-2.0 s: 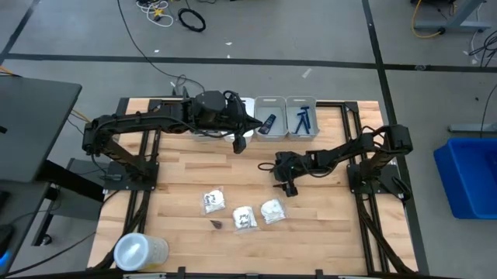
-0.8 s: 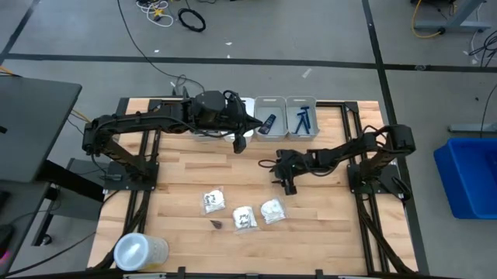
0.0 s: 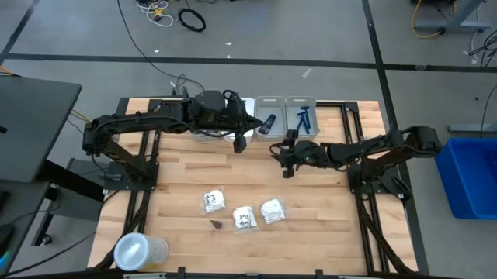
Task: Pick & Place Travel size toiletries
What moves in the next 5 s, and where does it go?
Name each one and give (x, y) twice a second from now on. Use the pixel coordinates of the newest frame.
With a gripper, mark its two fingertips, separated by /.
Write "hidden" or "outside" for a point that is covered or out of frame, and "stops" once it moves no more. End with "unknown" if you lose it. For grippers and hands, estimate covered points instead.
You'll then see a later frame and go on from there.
robot's right gripper: (271, 155)/(272, 145) (281, 134)/(284, 124) (294, 123)/(297, 114) (297, 122)/(300, 113) (296, 124)/(301, 111) (293, 119)/(300, 106) (278, 143)/(283, 129) (276, 160)/(277, 150) (278, 177)/(277, 169) (278, 188)/(276, 180) (279, 199)/(276, 190)

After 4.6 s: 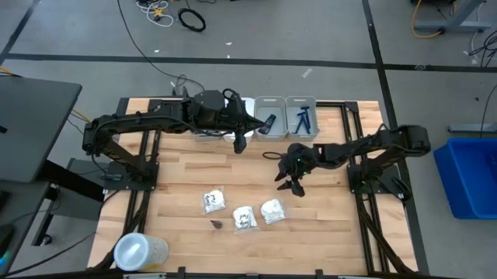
clear bag of white toiletries: (273, 211) (273, 211) (273, 211) (273, 211) (273, 211) (273, 212) (273, 213) (273, 213) (273, 207) (274, 195) (276, 182)
robot's right gripper: (278, 189)/(276, 181) (280, 200)/(276, 191) (279, 201)/(276, 194) (279, 201)/(276, 194) (280, 201)/(278, 195) (282, 204)/(279, 199) (282, 204)/(281, 201) (283, 204)/(283, 204) (284, 202)/(284, 202) (288, 193)/(288, 193) (282, 181)/(282, 181)

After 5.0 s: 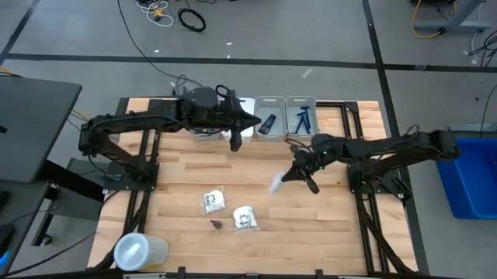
clear bag of white toiletries: (276, 182) (273, 161) (269, 139) (274, 126) (276, 119) stops
robot's left gripper: (261, 120)/(261, 122) (251, 106)/(251, 107) (249, 106)/(250, 108) (247, 113)/(247, 115) (254, 118)/(254, 121) (255, 111)/(259, 126) (260, 113)/(264, 127) (261, 116)/(263, 124) (262, 118)/(262, 121) stops
robot's right gripper: (282, 181)/(282, 181) (277, 156)/(277, 156) (277, 133)/(277, 133) (281, 118)/(281, 118) (285, 108)/(285, 108) stops

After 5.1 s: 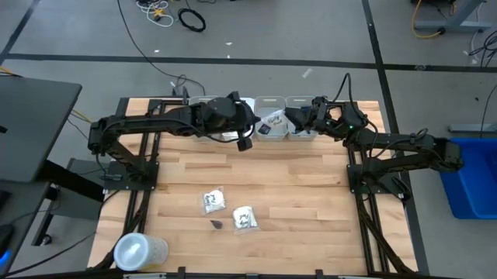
clear bag of white toiletries: (274, 119) (264, 117) (253, 103) (244, 99) (240, 108) (238, 114) (236, 119) (235, 122) stops
robot's left gripper: (260, 119)/(260, 119) (251, 114)/(251, 114) (240, 98)/(240, 98) (234, 99)/(234, 99) (231, 113)/(232, 113) (231, 112)/(232, 113) (229, 110)/(234, 115) (234, 115)/(239, 121) (241, 129)/(244, 136) (236, 147)/(237, 153) (230, 162)/(231, 168)
robot's right gripper: (285, 108)/(283, 111) (286, 107)/(282, 111) (285, 108)/(282, 111) (285, 108)/(283, 110) (283, 110)/(282, 112) (282, 112)/(281, 114) (282, 112)/(281, 114) (282, 112)/(281, 114) (281, 115)/(280, 115) (280, 119)/(279, 119) (285, 127)/(282, 124)

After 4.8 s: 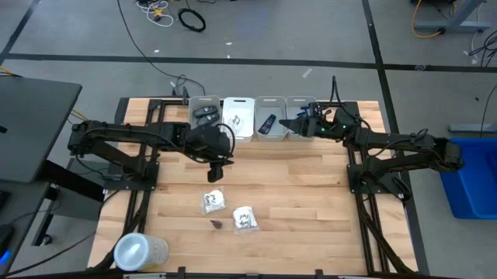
robot's left gripper: (233, 156)/(233, 162) (229, 171)/(228, 177) (227, 177)/(226, 183) (227, 177)/(227, 183) (228, 177)/(227, 183) (224, 188)/(223, 194) (218, 204)/(216, 210) (213, 207)/(210, 215) (212, 208)/(207, 221) (215, 218)/(210, 228) (216, 218)/(211, 228)
robot's right gripper: (280, 121)/(279, 121) (288, 137)/(286, 133) (285, 148)/(283, 144) (301, 134)/(300, 130) (290, 141)/(290, 138) (289, 150)/(289, 147) stops

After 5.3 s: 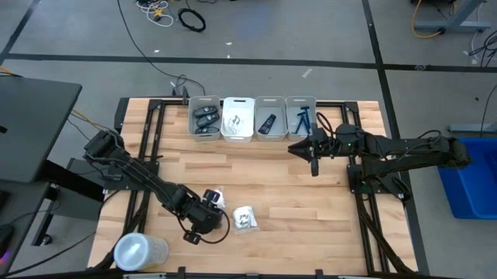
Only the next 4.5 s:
brown teardrop makeup sponge: (217, 224) (217, 224) (217, 224) (217, 224) (217, 224) (217, 225) (219, 222) (222, 219) (226, 208) (231, 184)
robot's left gripper: (215, 218)/(211, 228) (211, 218)/(208, 225) (211, 219)/(209, 224) (211, 219)/(209, 224) (212, 221)/(211, 223) (212, 222)/(212, 222) (213, 221)/(213, 221) (215, 216)/(215, 216) (220, 210)/(220, 211) (229, 183)/(229, 183)

